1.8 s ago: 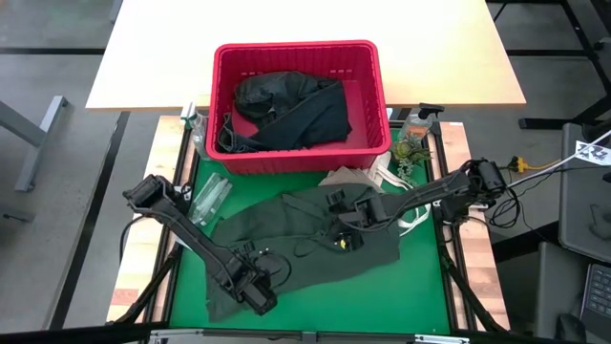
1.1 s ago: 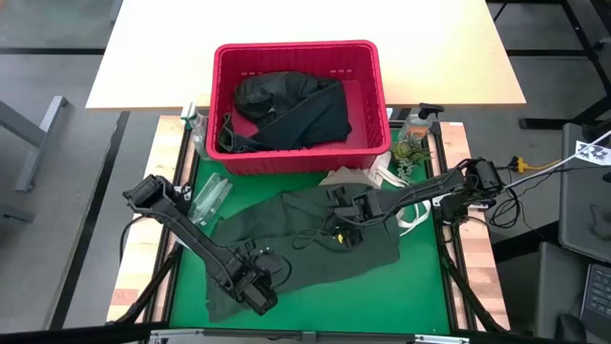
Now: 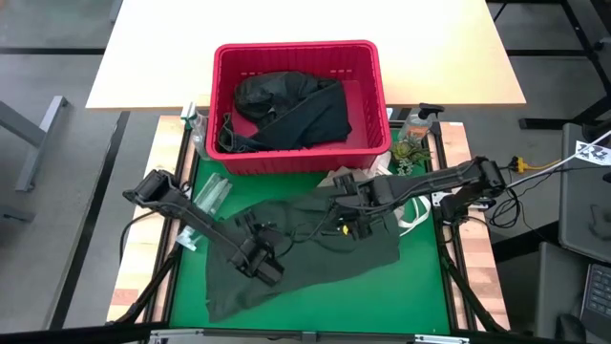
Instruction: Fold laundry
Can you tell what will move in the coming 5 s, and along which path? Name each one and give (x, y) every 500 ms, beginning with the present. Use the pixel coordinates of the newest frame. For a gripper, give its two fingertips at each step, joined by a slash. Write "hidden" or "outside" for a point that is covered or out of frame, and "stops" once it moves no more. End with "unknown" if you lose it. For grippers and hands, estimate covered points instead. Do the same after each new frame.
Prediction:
dark green shirt: (298, 246) (298, 247) (298, 247) (298, 249) (298, 250) (303, 252) (309, 253) stops
left gripper: (256, 229)/(261, 228) (262, 211)/(266, 211) (259, 207)/(267, 208) (255, 214)/(262, 215) (251, 224)/(256, 225) (247, 242)/(252, 242) (244, 262)/(249, 261) (242, 272)/(248, 269) (241, 274)/(250, 270) (241, 276)/(251, 271) (237, 273)/(253, 266)
right gripper: (343, 197)/(347, 196) (352, 198)/(357, 197) (354, 199)/(360, 198) (358, 201)/(364, 200) (364, 203)/(369, 202) (371, 218)/(376, 218) (379, 237)/(384, 236) (380, 247)/(388, 246) (378, 251)/(390, 249) (375, 255)/(391, 252) (363, 250)/(381, 247)

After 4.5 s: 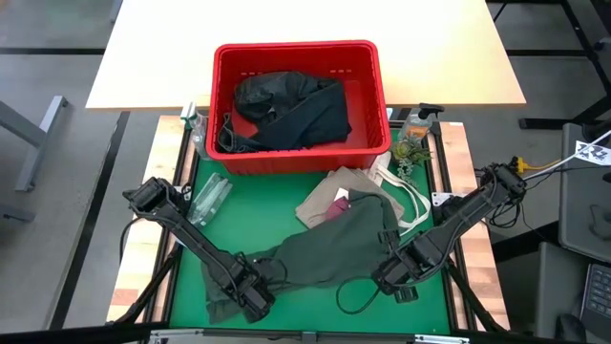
left gripper: (241, 276)/(251, 271) (237, 273)/(253, 266) (234, 269)/(248, 262) (232, 264)/(241, 260) (229, 260)/(235, 257) (228, 262)/(236, 258) (226, 264)/(237, 259) (226, 270)/(239, 264) (226, 278)/(242, 272) (227, 287)/(244, 280) (226, 288)/(244, 281)
right gripper: (375, 255)/(391, 252) (363, 250)/(381, 247) (364, 248)/(378, 245) (367, 247)/(378, 245) (370, 247)/(377, 245) (370, 245)/(380, 243) (370, 243)/(383, 241) (367, 235)/(383, 232) (364, 222)/(381, 220) (360, 210)/(378, 208) (361, 205)/(375, 204)

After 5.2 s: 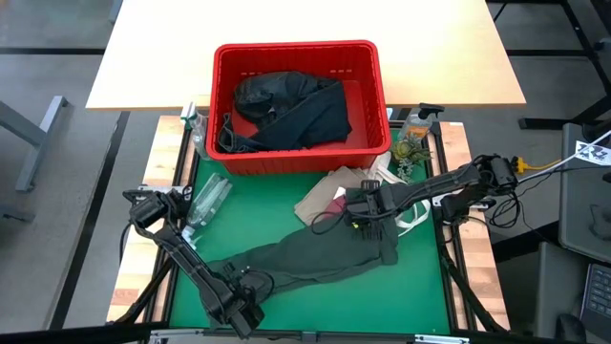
dark green shirt: (308, 256) (308, 256) (305, 258) (305, 258) (305, 258) (302, 259) (302, 259) (303, 259) (315, 252) (327, 246) (346, 240)
left gripper: (225, 286)/(243, 279) (229, 288)/(235, 286) (226, 298)/(231, 296) (223, 300)/(233, 296) (221, 301)/(235, 295) (212, 302)/(230, 295) (219, 302)/(231, 297) (221, 297)/(225, 295) (245, 279)/(250, 278) (270, 261)/(275, 261) (307, 241)/(312, 241)
right gripper: (362, 205)/(373, 204) (366, 205)/(370, 204) (366, 205)/(370, 204) (366, 205)/(370, 204) (366, 205)/(370, 204) (366, 205)/(370, 204) (365, 204)/(376, 203) (365, 201)/(382, 199) (371, 198)/(388, 197) (377, 196)/(394, 194) (381, 194)/(398, 193)

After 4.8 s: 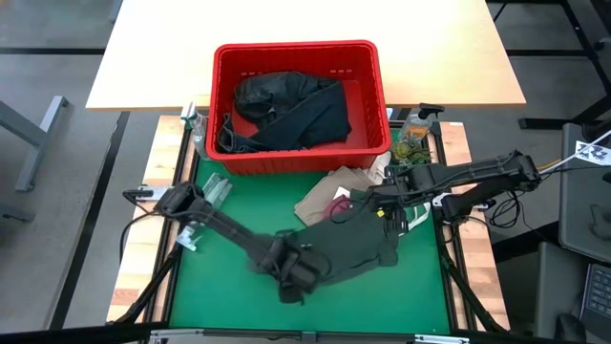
dark green shirt: (334, 242) (350, 240) (353, 241) (354, 241) stops
left gripper: (285, 250)/(290, 250) (333, 236)/(337, 237) (363, 238)/(366, 240) (377, 244)/(380, 248) (380, 247)/(385, 250) (363, 232)/(373, 236) (346, 218)/(360, 222) (327, 216)/(344, 219) (319, 222)/(336, 225) (320, 229)/(329, 230) (315, 229)/(320, 230)
right gripper: (381, 194)/(398, 193) (387, 191)/(404, 190) (392, 187)/(409, 186) (393, 186)/(411, 185) (393, 187)/(410, 186) (390, 189)/(407, 187) (387, 191)/(403, 188) (384, 200)/(400, 195) (382, 210)/(396, 204) (383, 214)/(391, 211) (384, 208)/(389, 207)

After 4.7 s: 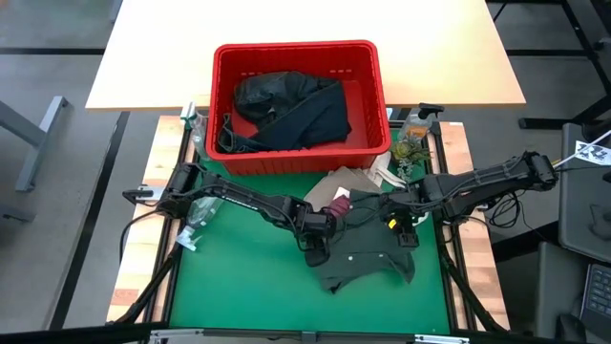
left gripper: (321, 231)/(326, 232) (312, 227)/(317, 228) (305, 226)/(310, 226) (301, 226)/(311, 228) (301, 234)/(317, 237) (299, 252)/(317, 254) (299, 264)/(317, 263) (300, 266)/(318, 265) (301, 266)/(319, 265) (304, 267)/(317, 266) (307, 267)/(313, 266)
right gripper: (384, 215)/(389, 213) (384, 204)/(389, 202) (382, 196)/(387, 194) (379, 192)/(389, 191) (384, 188)/(400, 187) (391, 193)/(408, 193) (394, 210)/(412, 209) (396, 221)/(413, 222) (397, 226)/(412, 229) (394, 230)/(406, 234) (393, 233)/(399, 236)

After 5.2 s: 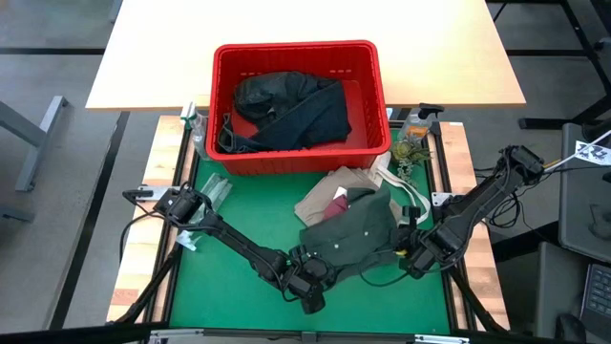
left gripper: (308, 267)/(312, 266) (305, 267)/(309, 267) (300, 270)/(305, 270) (295, 273)/(304, 273) (280, 267)/(292, 266) (266, 262)/(280, 259) (262, 260)/(277, 261) (284, 264)/(291, 276) (297, 257)/(301, 270) (302, 255)/(304, 268) (305, 255)/(306, 268)
right gripper: (393, 234)/(397, 236) (397, 235)/(401, 237) (396, 238)/(401, 240) (395, 242)/(404, 246) (396, 237)/(402, 246) (396, 233)/(401, 246) (395, 229)/(399, 246) (392, 228)/(396, 246) stops

